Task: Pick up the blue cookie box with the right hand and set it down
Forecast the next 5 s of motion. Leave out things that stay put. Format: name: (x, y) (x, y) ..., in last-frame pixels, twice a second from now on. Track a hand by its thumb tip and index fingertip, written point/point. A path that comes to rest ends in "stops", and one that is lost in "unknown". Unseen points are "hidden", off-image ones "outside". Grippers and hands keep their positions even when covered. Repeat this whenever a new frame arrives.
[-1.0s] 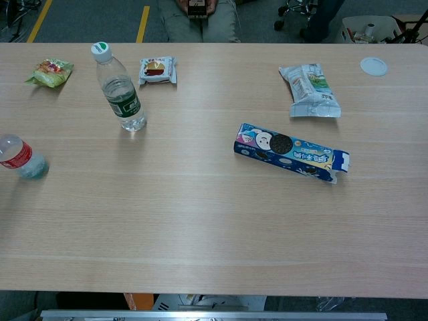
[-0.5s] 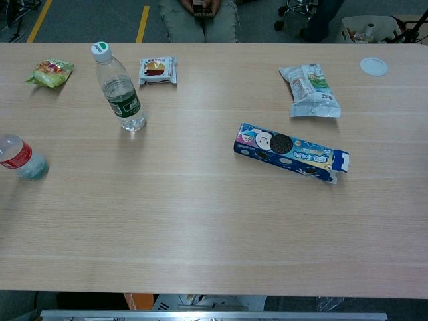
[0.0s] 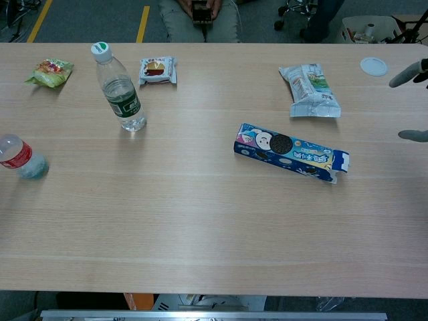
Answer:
blue cookie box: (290, 152) (290, 152) (290, 152) (289, 152) (277, 148) (251, 125) (231, 120) (221, 110) (230, 100) (274, 101) (278, 111)
right robot hand: (399, 134)/(391, 85) (307, 132)/(290, 85) (269, 155)/(255, 111) (248, 159)/(238, 124) (231, 151)/(224, 124) (210, 124)/(198, 91) (193, 117)/(181, 82) (186, 107)/(173, 67) (193, 101)/(177, 62) (236, 108)/(219, 78) (237, 121)/(221, 96)

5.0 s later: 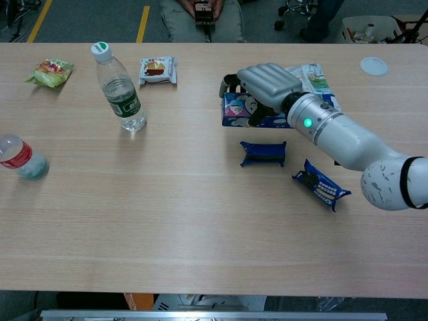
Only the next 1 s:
blue cookie box: (278, 111) (263, 131) (263, 131)
right robot hand: (237, 121)/(221, 96) (246, 121)/(223, 67) (370, 107)/(368, 42)

